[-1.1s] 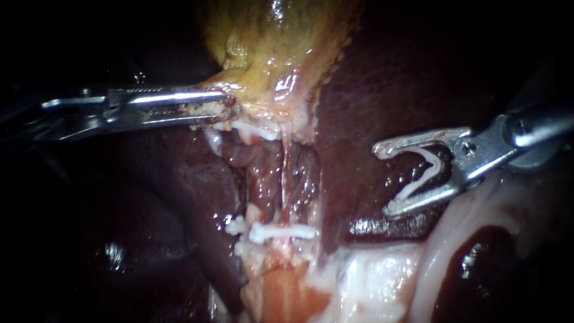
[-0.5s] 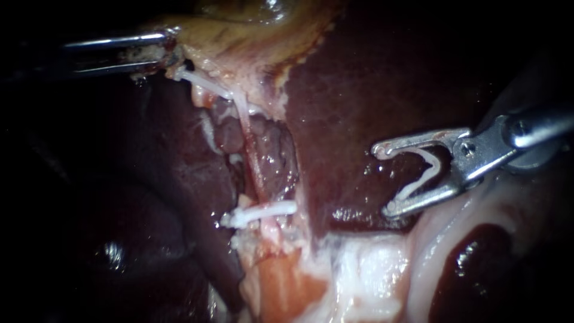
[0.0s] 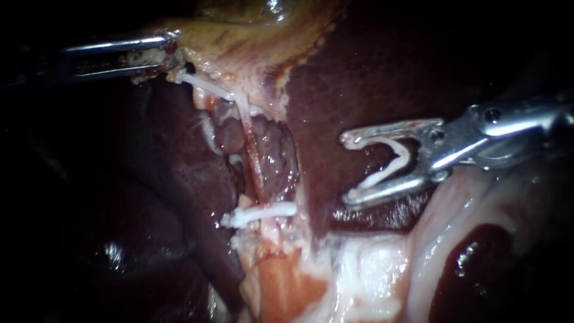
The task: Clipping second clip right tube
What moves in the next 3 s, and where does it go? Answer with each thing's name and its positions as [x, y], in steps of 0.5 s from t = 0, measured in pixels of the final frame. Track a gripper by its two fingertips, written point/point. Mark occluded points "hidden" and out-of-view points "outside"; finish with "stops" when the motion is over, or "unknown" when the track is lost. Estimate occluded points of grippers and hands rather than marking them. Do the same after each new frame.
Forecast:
white surgical clip: [383, 161] [313, 181] [288, 199] [274, 217] [264, 232] [268, 237] [272, 240]
right gripper: [343, 138]/[347, 200] [285, 159]/[277, 212] [258, 180]/[253, 231] [238, 201]/[240, 252] [222, 220]/[230, 268] [227, 236]/[234, 268] [231, 249]/[238, 268]

